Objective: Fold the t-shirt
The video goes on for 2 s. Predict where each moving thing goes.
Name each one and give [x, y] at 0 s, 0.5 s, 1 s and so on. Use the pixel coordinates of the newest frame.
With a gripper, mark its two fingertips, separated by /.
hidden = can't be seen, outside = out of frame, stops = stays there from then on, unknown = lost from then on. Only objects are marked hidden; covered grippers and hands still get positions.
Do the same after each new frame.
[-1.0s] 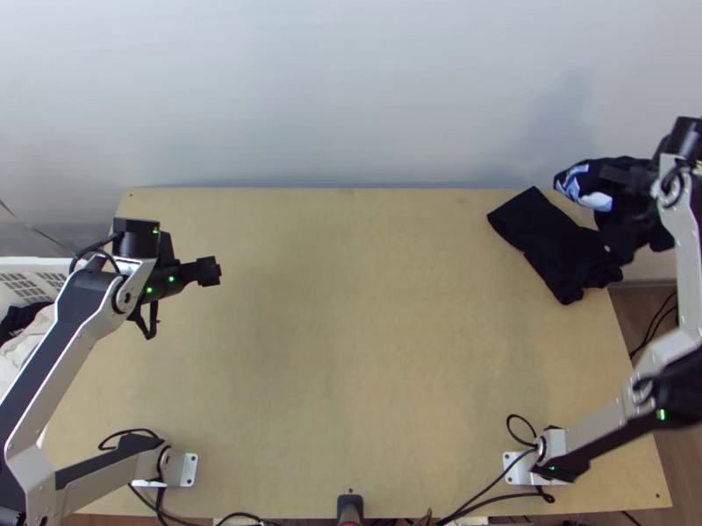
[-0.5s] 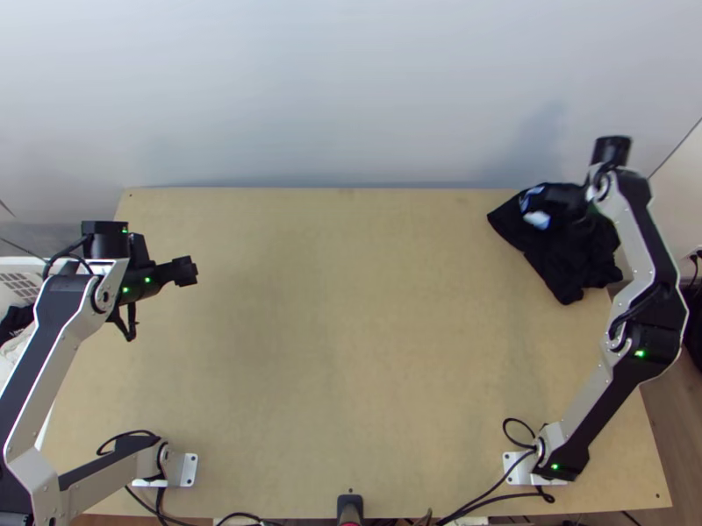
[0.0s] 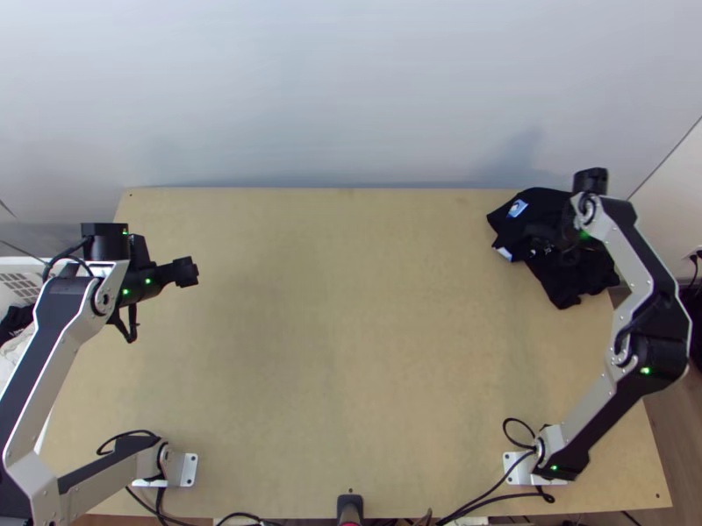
robot's left gripper: [157, 278]/[195, 269] [135, 263]/[175, 253] [96, 282]/[142, 272] [118, 320]/[160, 312] [131, 335]/[171, 328]
robot's right gripper: [541, 245]/[568, 251] [531, 201]/[574, 210] [497, 220]/[548, 219] [504, 309]/[553, 302] [503, 320]/[550, 315]

